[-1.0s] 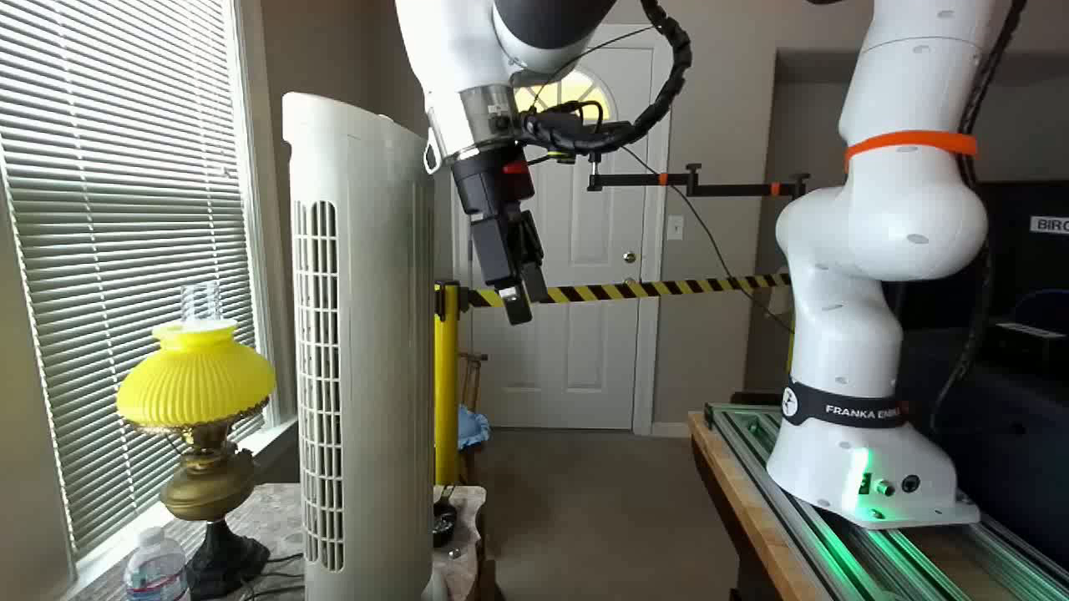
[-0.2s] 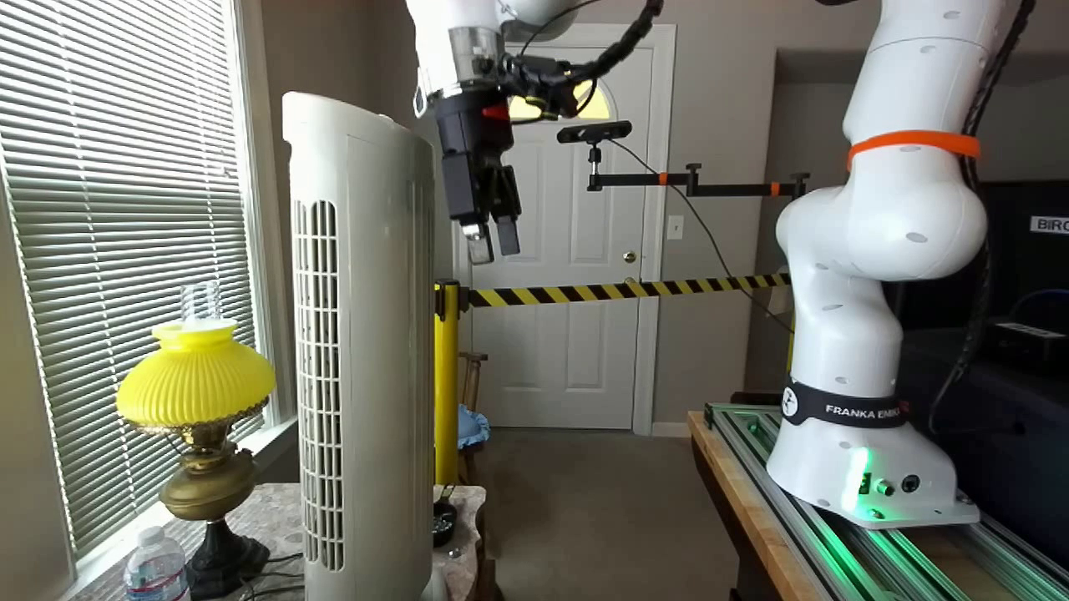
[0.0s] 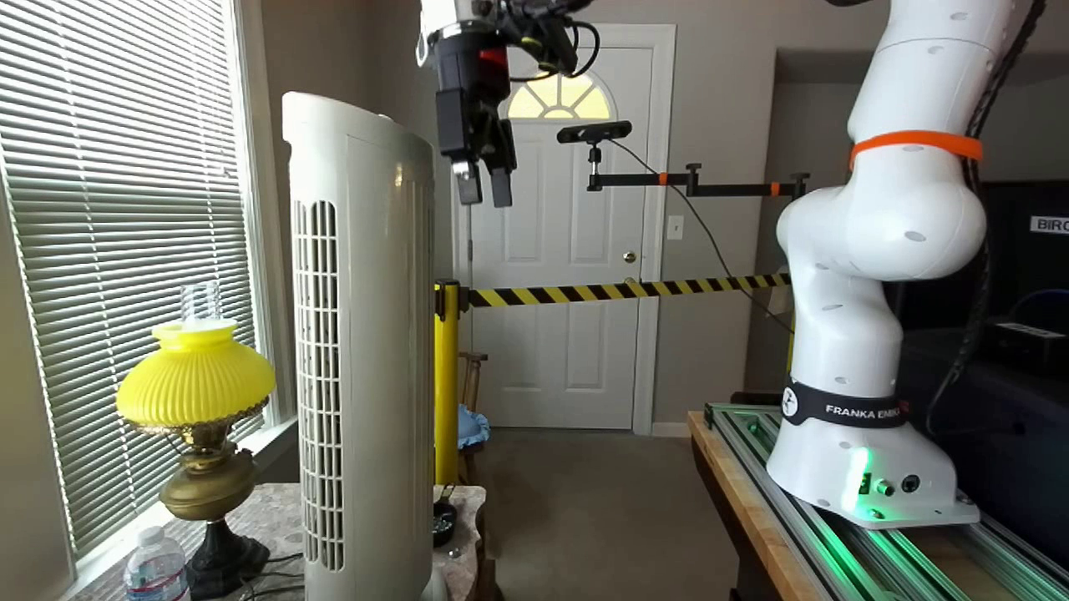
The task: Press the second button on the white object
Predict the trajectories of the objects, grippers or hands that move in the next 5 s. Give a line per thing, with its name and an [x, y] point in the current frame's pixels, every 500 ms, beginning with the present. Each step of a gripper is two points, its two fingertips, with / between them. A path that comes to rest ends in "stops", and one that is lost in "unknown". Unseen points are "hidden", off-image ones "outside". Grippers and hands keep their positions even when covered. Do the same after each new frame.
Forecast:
gripper: [501, 206]/[473, 204] [465, 102]/[436, 86] [384, 72]/[376, 67] [387, 88]/[387, 88] [391, 83]/[391, 83] [387, 88]/[387, 87] [383, 104]/[383, 104] [383, 113]/[383, 113] [383, 121]/[383, 121] [380, 124]/[380, 124] [386, 113]/[385, 113]

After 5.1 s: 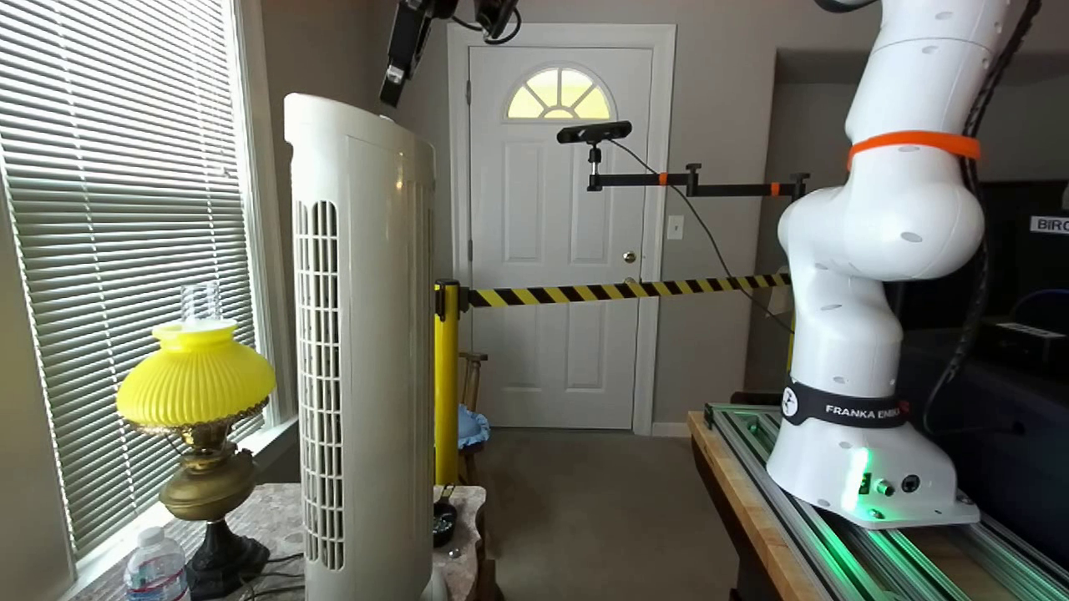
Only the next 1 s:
gripper: [388, 106]/[388, 105] [453, 79]/[452, 69] [501, 107]/[497, 82]

